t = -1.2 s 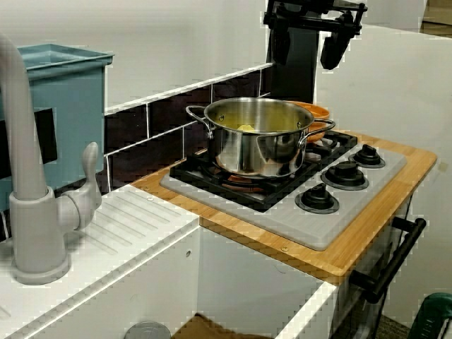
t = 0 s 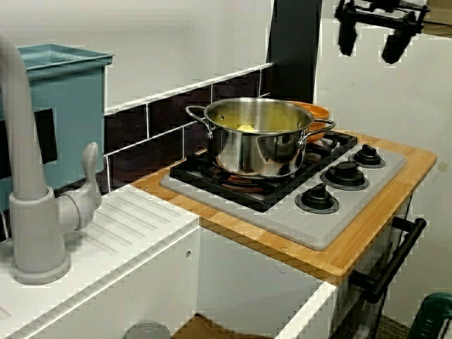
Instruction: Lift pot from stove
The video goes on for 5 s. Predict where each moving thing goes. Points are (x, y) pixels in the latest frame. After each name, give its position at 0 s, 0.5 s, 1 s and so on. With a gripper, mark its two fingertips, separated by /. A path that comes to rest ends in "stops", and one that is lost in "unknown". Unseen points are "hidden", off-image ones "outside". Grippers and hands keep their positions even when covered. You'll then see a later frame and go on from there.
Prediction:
orange plastic pot: (298, 122) (298, 122) (298, 122) (298, 122) (298, 122) (298, 122) (302, 125) (307, 129) (312, 125) (318, 110) (325, 95)
black robot gripper: (346, 55)/(390, 63) (356, 78)/(399, 84) (331, 73)/(370, 81) (323, 88)/(361, 96) (316, 103)/(353, 111) (308, 118)/(344, 127) (315, 126)/(343, 135) (327, 132)/(344, 141) (336, 129)/(347, 138) (343, 112)/(355, 121) (350, 95)/(362, 103)

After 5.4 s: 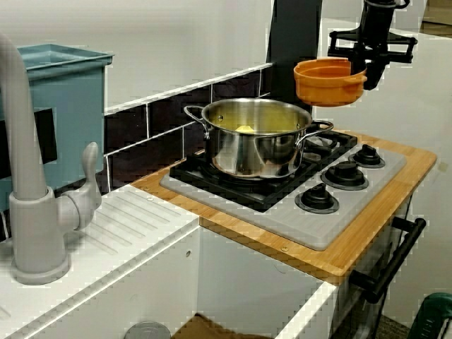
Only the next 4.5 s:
orange plastic pot: (330, 83) (335, 66) (339, 48) (344, 38) (349, 32) (348, 32) (347, 31) (345, 28) stops
black robot gripper: (356, 82)/(369, 90) (361, 65)/(374, 73) (367, 48)/(380, 57) (372, 38)/(385, 47) (377, 33)/(390, 41) (376, 34)/(389, 41) (375, 34)/(388, 41) (373, 31)/(386, 38) stops

